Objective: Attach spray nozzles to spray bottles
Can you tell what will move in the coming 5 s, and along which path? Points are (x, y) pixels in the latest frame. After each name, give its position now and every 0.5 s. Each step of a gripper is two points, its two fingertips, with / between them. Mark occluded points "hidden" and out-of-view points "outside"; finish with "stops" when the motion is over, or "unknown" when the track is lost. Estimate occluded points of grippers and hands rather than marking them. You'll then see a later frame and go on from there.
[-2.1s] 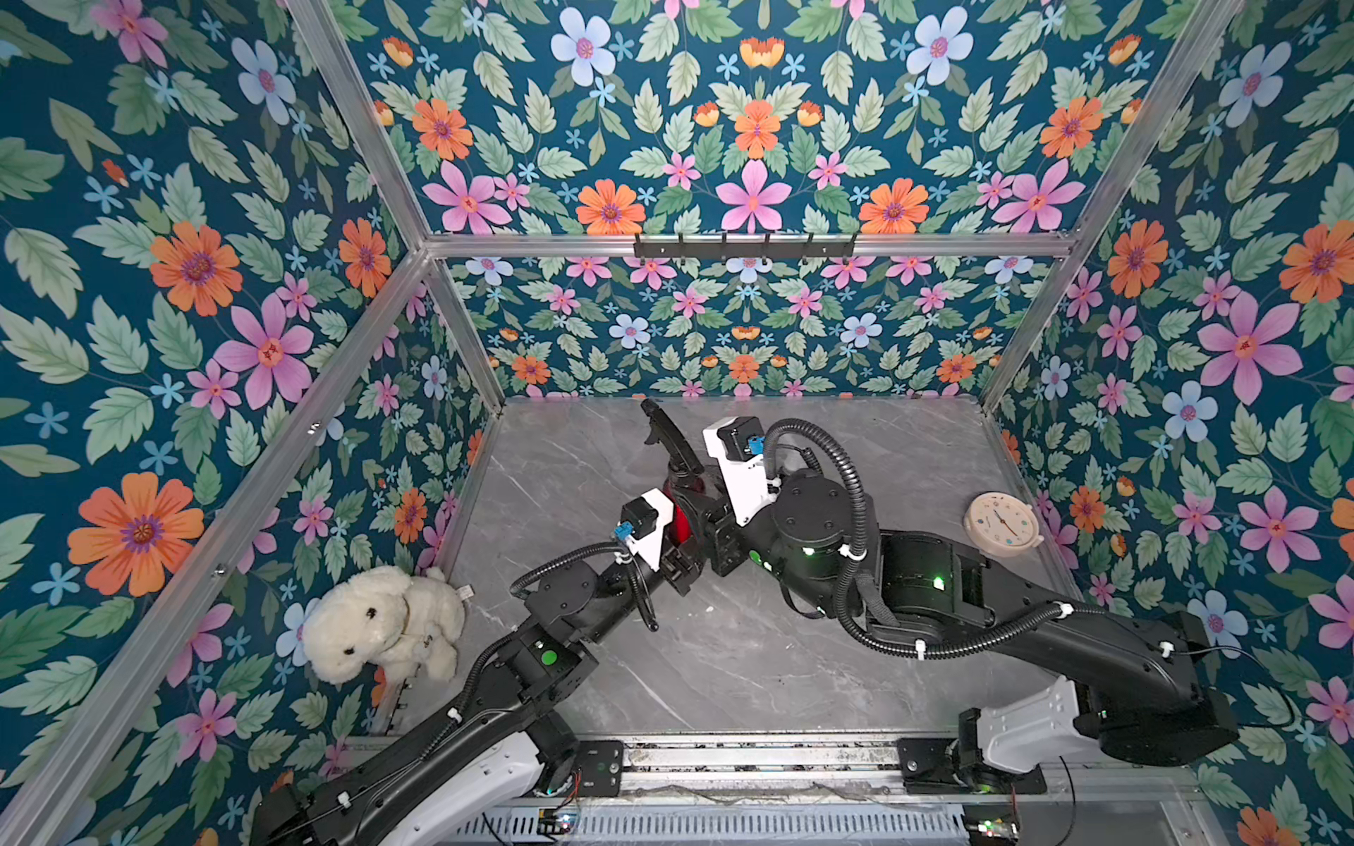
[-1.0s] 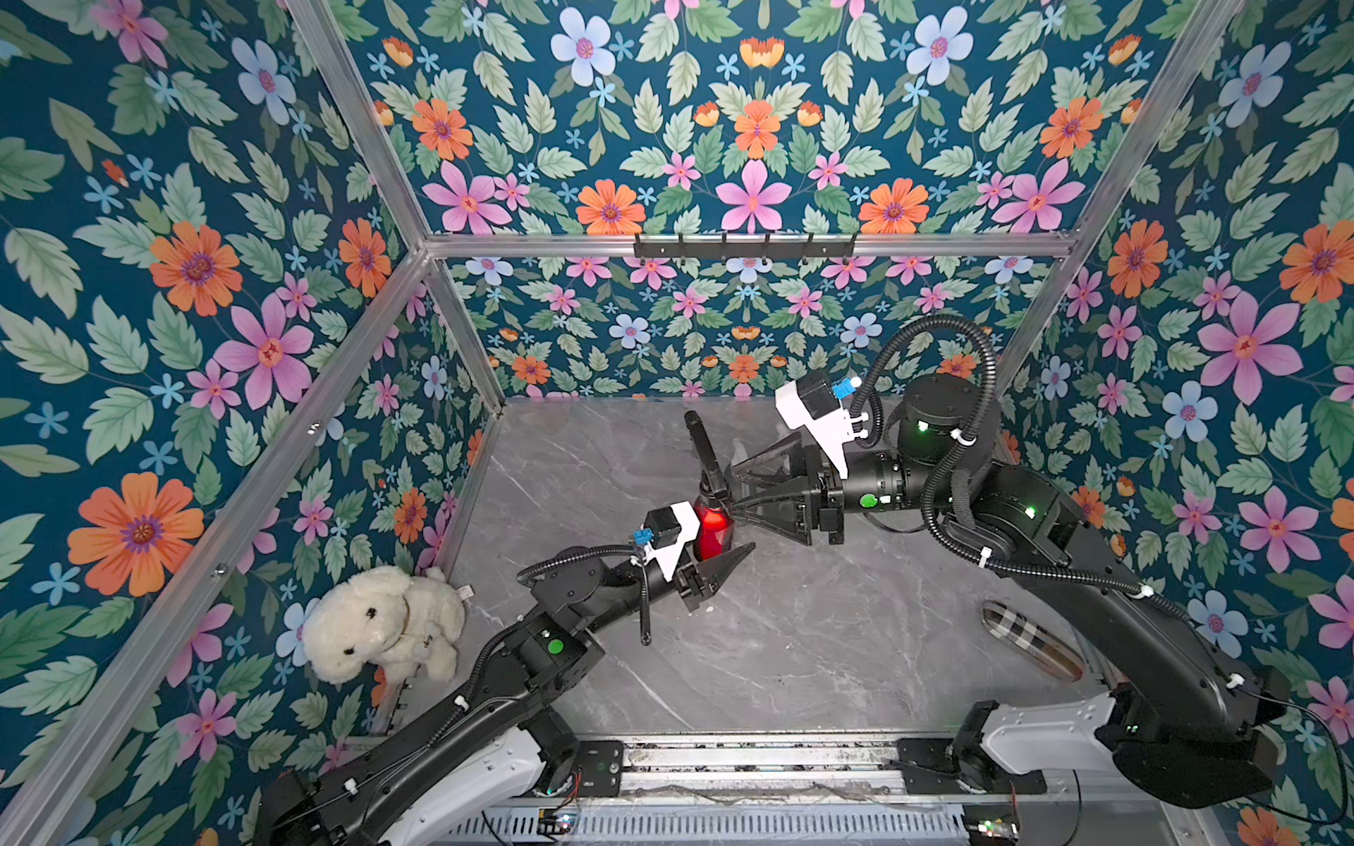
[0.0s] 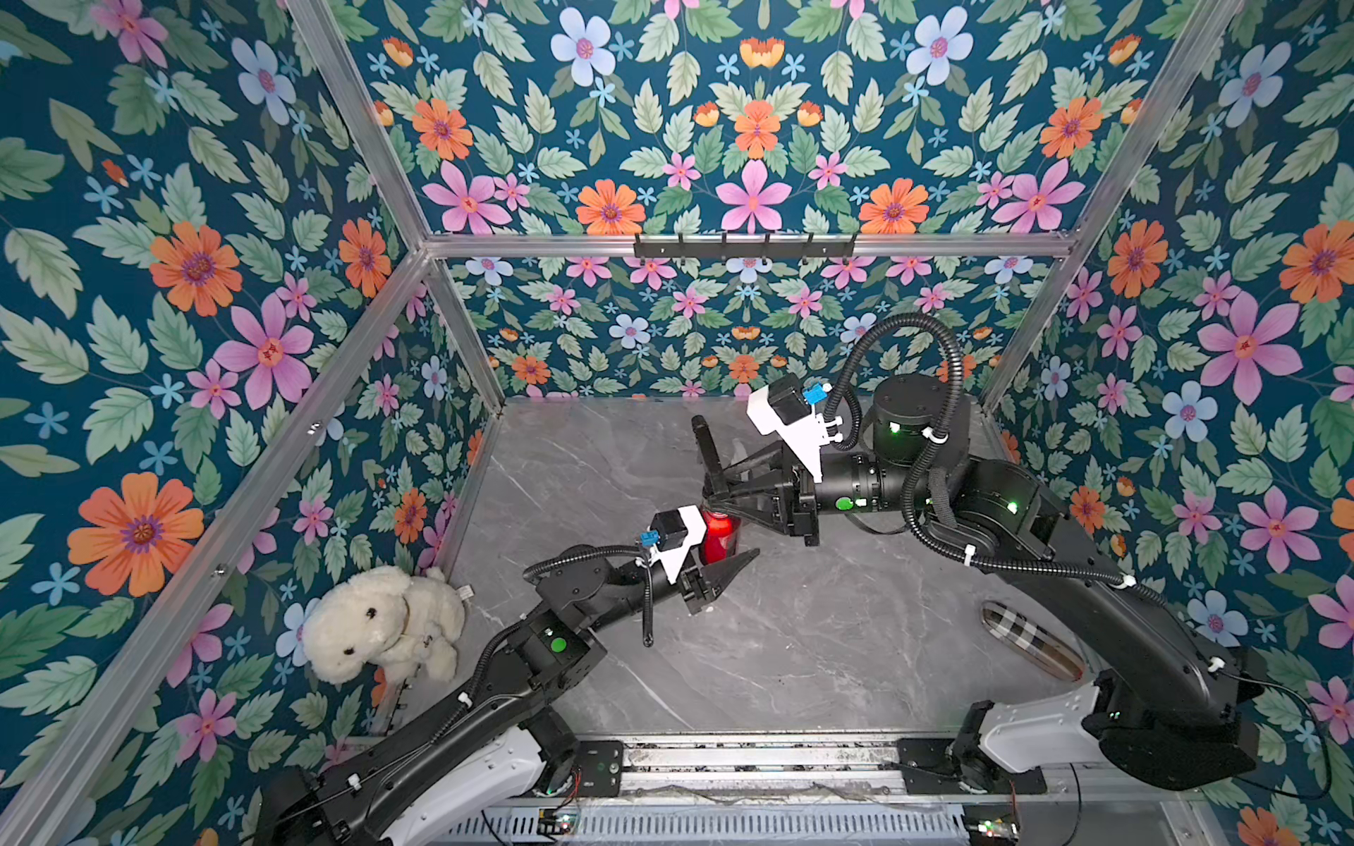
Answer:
red spray bottle: (719, 535) (713, 533) (702, 529) (696, 525) (703, 524) (718, 532) (730, 540) (730, 536) (719, 523) (707, 514) (701, 510)
black spray nozzle: (709, 459) (719, 457) (698, 450) (700, 446) (716, 454) (729, 469) (739, 481) (737, 479) (727, 464) (720, 457) (712, 455)
left gripper: (721, 510)/(762, 550) (715, 508)/(755, 546) (700, 501)/(738, 539) (690, 495)/(726, 531) (700, 497)/(740, 536) (722, 505)/(763, 547) (740, 513)/(774, 557) (737, 509)/(771, 551) (719, 495)/(758, 534) (704, 486)/(743, 522) (694, 481)/(732, 514)
right gripper: (707, 501)/(715, 476) (709, 503)/(719, 478) (688, 495)/(704, 472) (683, 489)/(707, 472) (726, 492)/(761, 454) (759, 496)/(782, 445) (732, 509)/(740, 467) (718, 496)/(724, 474) (708, 483)/(718, 465) (703, 474)/(719, 460) (696, 484)/(724, 461)

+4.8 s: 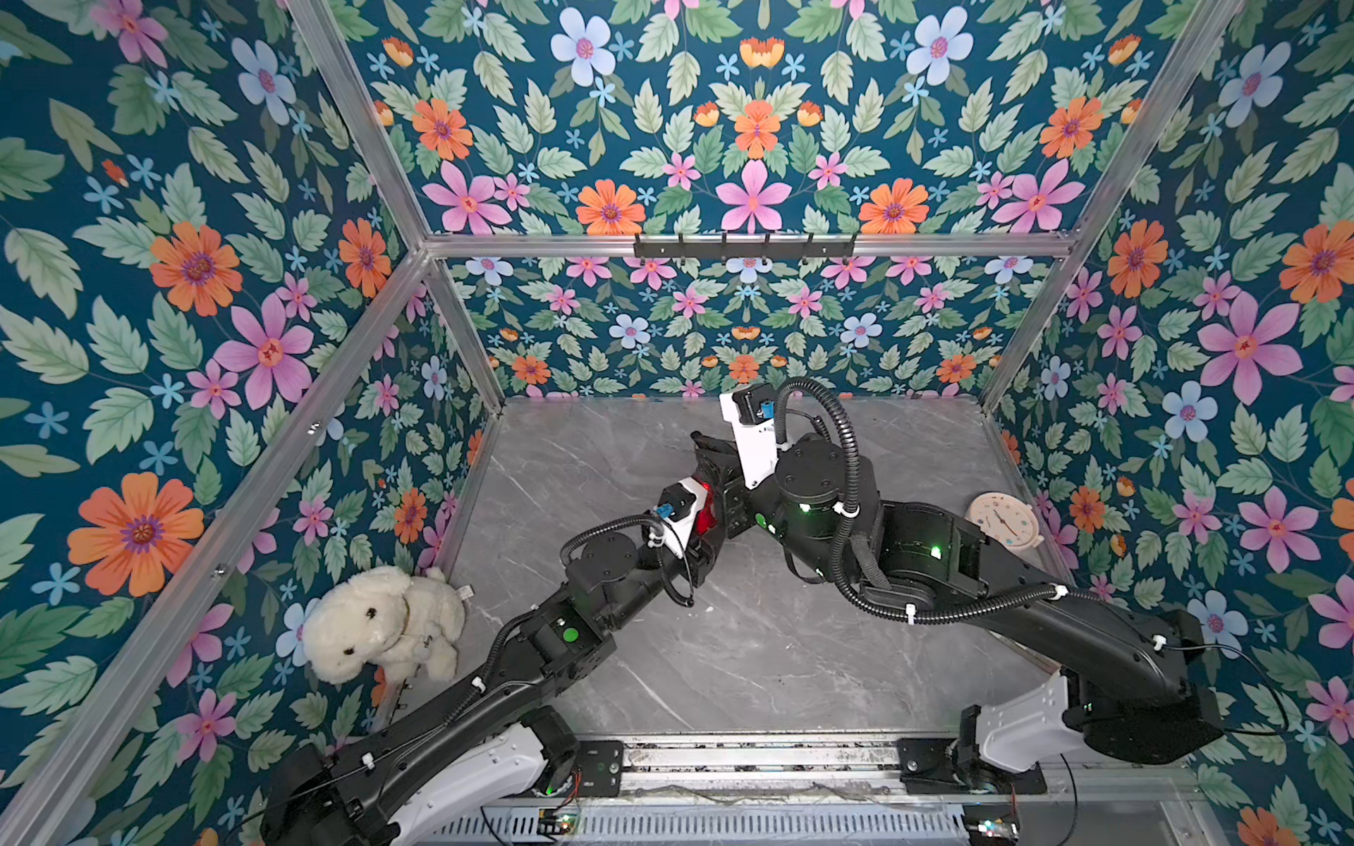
red spray bottle: (702, 512) (698, 508) (707, 512) (715, 514) (728, 544) (734, 544) (723, 535) (724, 533) (744, 543) (732, 522) (723, 506)
black spray nozzle: (715, 455) (707, 455) (711, 459) (713, 463) (726, 493) (721, 490) (721, 475) (725, 475) (737, 489) (730, 464) (721, 450)
left gripper: (696, 482)/(734, 516) (690, 480)/(730, 512) (702, 480)/(745, 518) (713, 486)/(753, 525) (741, 520)/(776, 563) (745, 520)/(779, 564) (727, 506)/(763, 549) (728, 503)/(768, 546) (757, 520)/(788, 566) (732, 492)/(769, 534) (717, 479)/(757, 523)
right gripper: (700, 472)/(719, 459) (690, 503)/(732, 463) (764, 472)/(806, 434) (738, 514)/(776, 465) (736, 531)/(749, 478) (721, 517)/(731, 486) (711, 504)/(735, 475) (730, 512)/(753, 464) (735, 514)/(744, 481) (720, 483)/(747, 459) (726, 501)/(761, 459)

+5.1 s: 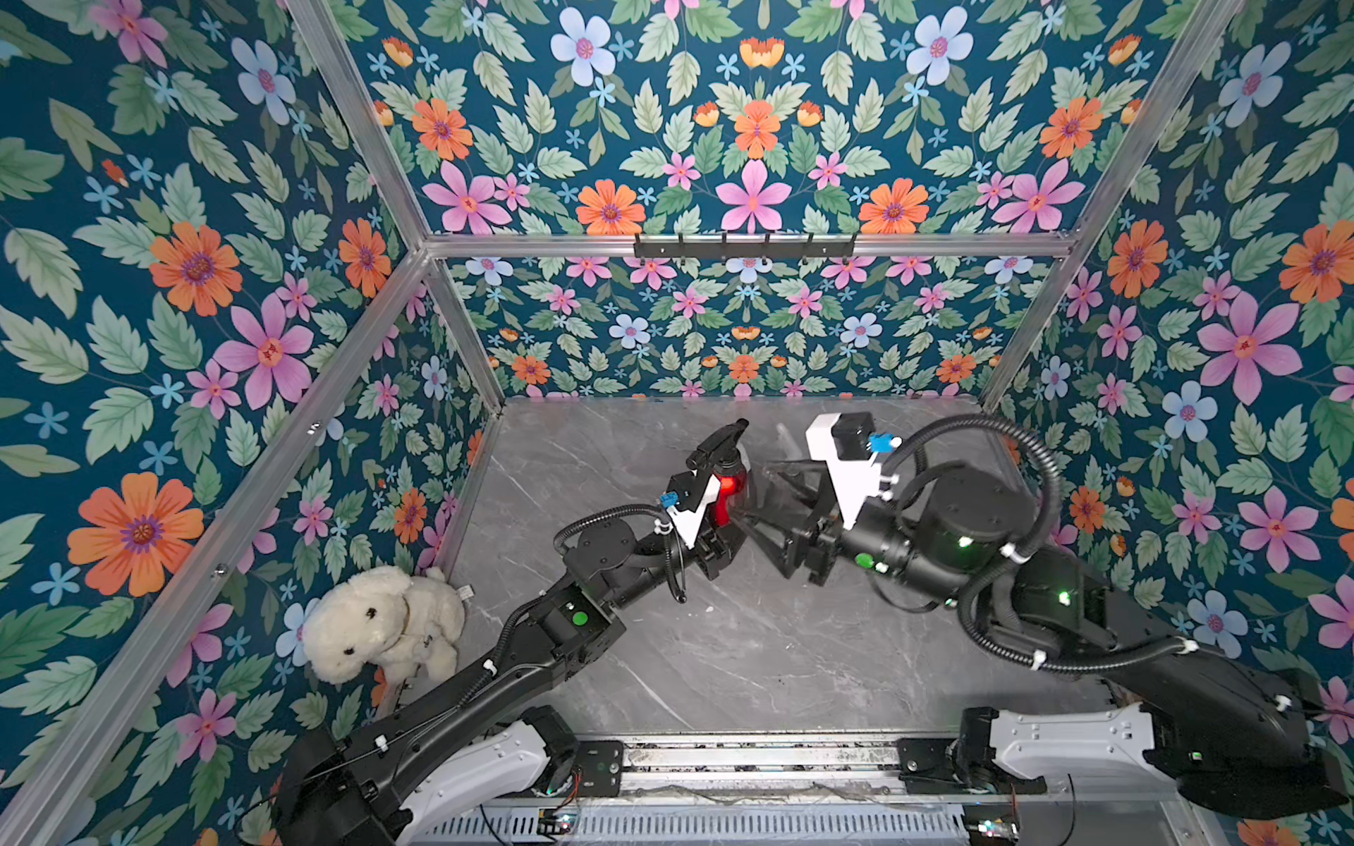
red spray bottle: (721, 503) (741, 525) (741, 523) (741, 516) (771, 524) (774, 541) (749, 563) (743, 560) (747, 563) stops
black spray nozzle: (719, 448) (737, 468) (741, 466) (754, 463) (785, 475) (778, 500) (743, 529) (734, 527) (734, 525) (749, 523) (757, 527)
left gripper: (715, 478)/(755, 522) (753, 504)/(781, 550) (754, 496)/(785, 543) (740, 481)/(782, 530) (717, 491)/(765, 534) (686, 495)/(738, 530) (656, 489)/(713, 518) stops
right gripper: (728, 508)/(764, 461) (732, 502)/(747, 472) (729, 486)/(742, 467) (736, 479)/(753, 461) (767, 490)/(784, 472) (764, 512)/(781, 497) (732, 537)/(751, 525) (728, 533)/(747, 522) (726, 537)/(751, 522) (731, 548)/(760, 529) (740, 564)/(773, 540)

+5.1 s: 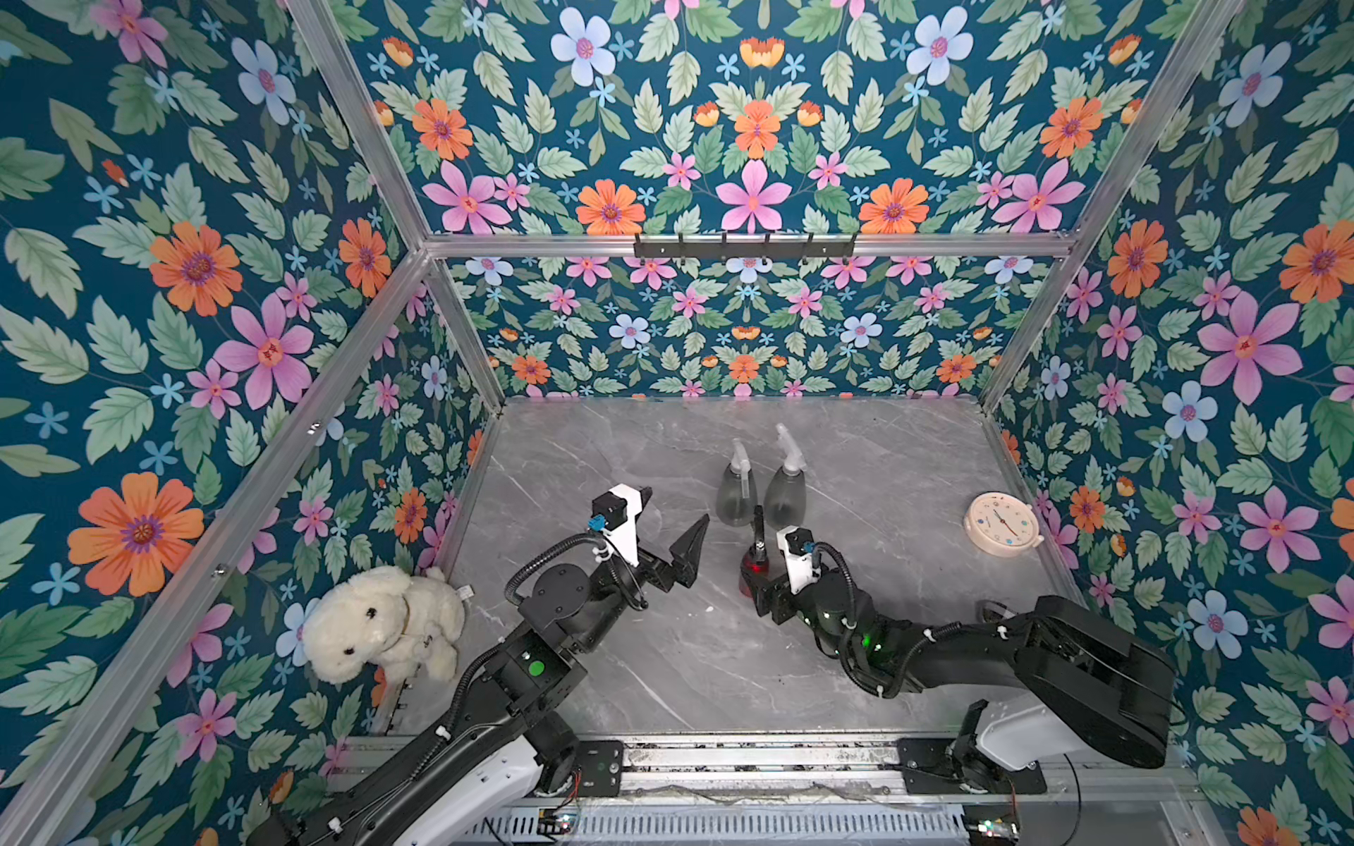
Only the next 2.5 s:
left gripper: (647, 486)/(709, 512) (633, 480)/(692, 491) (539, 510)/(616, 505) (517, 530)/(586, 519) stops
right gripper: (743, 569)/(776, 544) (783, 569)/(827, 575) (905, 489)/(897, 533) (936, 487)/(919, 524) (928, 509)/(916, 545) (914, 512)/(905, 550)

